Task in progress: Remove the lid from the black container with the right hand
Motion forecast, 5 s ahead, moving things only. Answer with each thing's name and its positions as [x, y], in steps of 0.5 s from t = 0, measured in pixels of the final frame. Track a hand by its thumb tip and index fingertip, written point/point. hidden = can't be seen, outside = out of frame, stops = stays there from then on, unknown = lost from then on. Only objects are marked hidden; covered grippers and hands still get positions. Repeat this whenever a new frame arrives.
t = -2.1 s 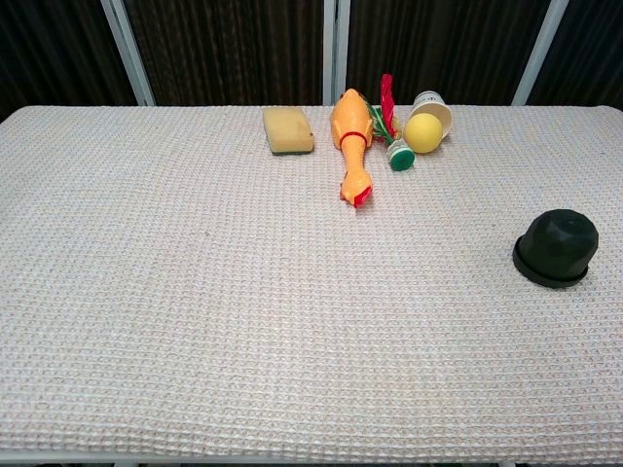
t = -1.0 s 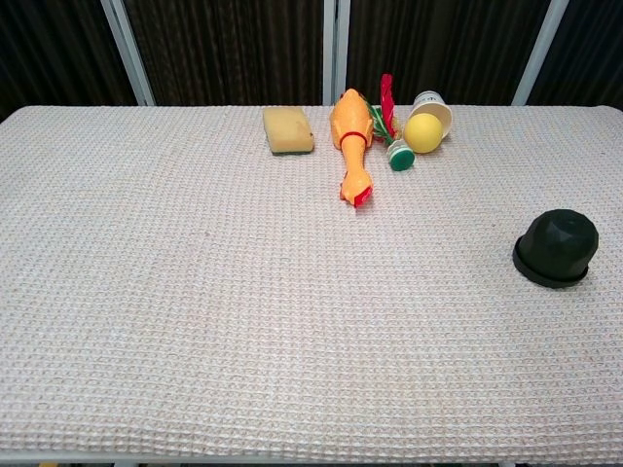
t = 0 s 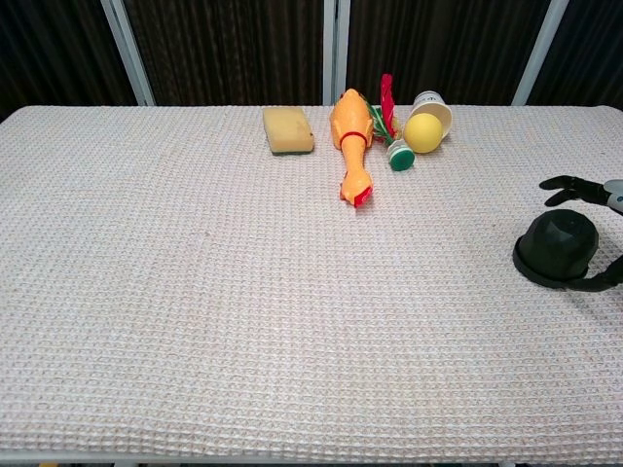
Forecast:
black dome-shaped lid: [559, 244] [559, 244] [559, 244] [559, 243] [558, 238] [567, 208] [587, 123] [604, 15] [567, 103] [614, 56] [534, 152]
black round container base: [550, 260] [550, 260] [550, 260] [550, 259] [549, 254] [557, 224] [575, 140] [597, 31] [550, 124] [603, 73] [524, 170]
black and silver robot hand: [567, 284]/[539, 186] [561, 292]/[532, 194] [559, 287]/[534, 192] [557, 286]/[531, 193] [556, 280]/[531, 195] [563, 251]/[539, 179] [573, 212]/[551, 145] outside [562, 157]/[533, 78] outside [538, 202]/[500, 130]

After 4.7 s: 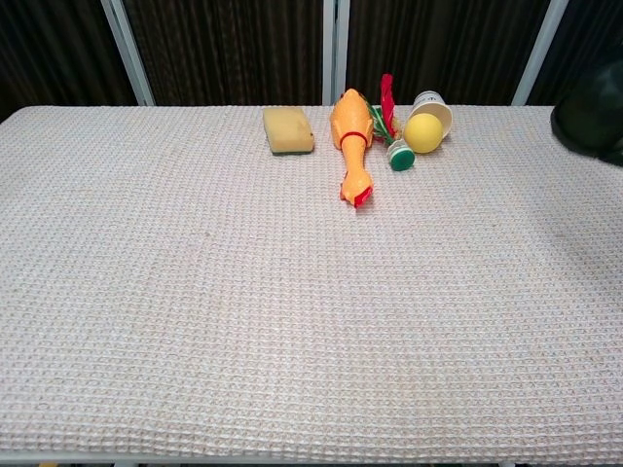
black dome-shaped lid: [602, 108] [489, 182] [581, 160] [526, 185] [464, 226] [548, 198] [586, 211] [563, 232] [568, 242] stops
black round container base: [591, 125] [479, 199] [571, 177] [517, 204] [459, 244] [541, 215] [577, 228] [556, 246] [559, 258] stops
black and silver robot hand: [601, 157]/[574, 88] [496, 233]/[450, 158] [581, 201]/[549, 142] [533, 230]/[491, 171] [481, 271]/[426, 207] [557, 240]/[514, 181] [591, 252]/[552, 194] [568, 270]/[531, 212] [578, 282]/[529, 187] [584, 274]/[534, 187] [576, 268]/[532, 197]

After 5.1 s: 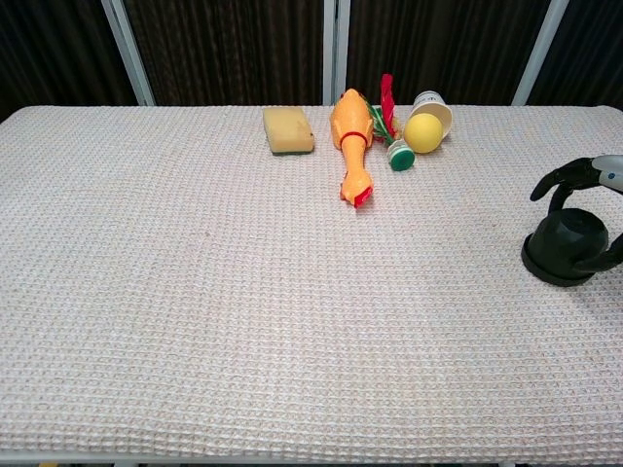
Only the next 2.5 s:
black dome-shaped lid: [567, 243] [572, 224] [609, 205] [621, 219] [621, 240] [621, 240]
black and silver robot hand: [574, 267]/[531, 199] [579, 244]/[540, 177] outside outside outside outside

